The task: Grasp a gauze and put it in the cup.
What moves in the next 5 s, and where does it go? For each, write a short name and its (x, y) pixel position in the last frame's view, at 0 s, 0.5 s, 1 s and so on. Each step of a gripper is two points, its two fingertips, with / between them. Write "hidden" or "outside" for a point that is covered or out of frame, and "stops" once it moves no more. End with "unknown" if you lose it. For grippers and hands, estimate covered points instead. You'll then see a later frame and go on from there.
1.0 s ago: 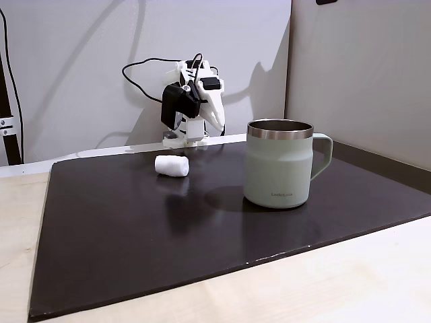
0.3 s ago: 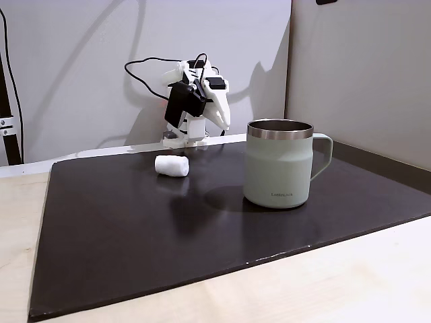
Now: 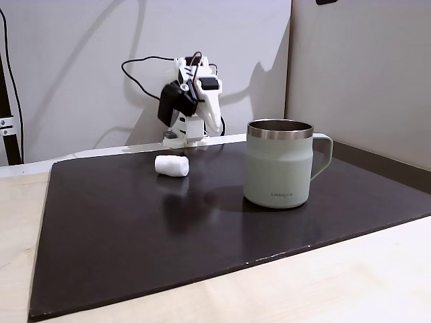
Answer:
white gauze roll: (172, 166) (172, 166) (172, 166) (172, 166) (172, 166) (172, 164) (178, 135) (195, 103) (231, 93) (261, 96) (271, 95)
white robot gripper: (219, 130)/(217, 132) (201, 112)/(200, 113) (179, 118)/(181, 117) (161, 139)/(172, 140) (164, 175)/(174, 168) (168, 172)/(174, 167) (173, 142)/(179, 139) (192, 109)/(195, 110) (232, 100)/(230, 101) (263, 105)/(258, 104) (274, 104)/(268, 104)

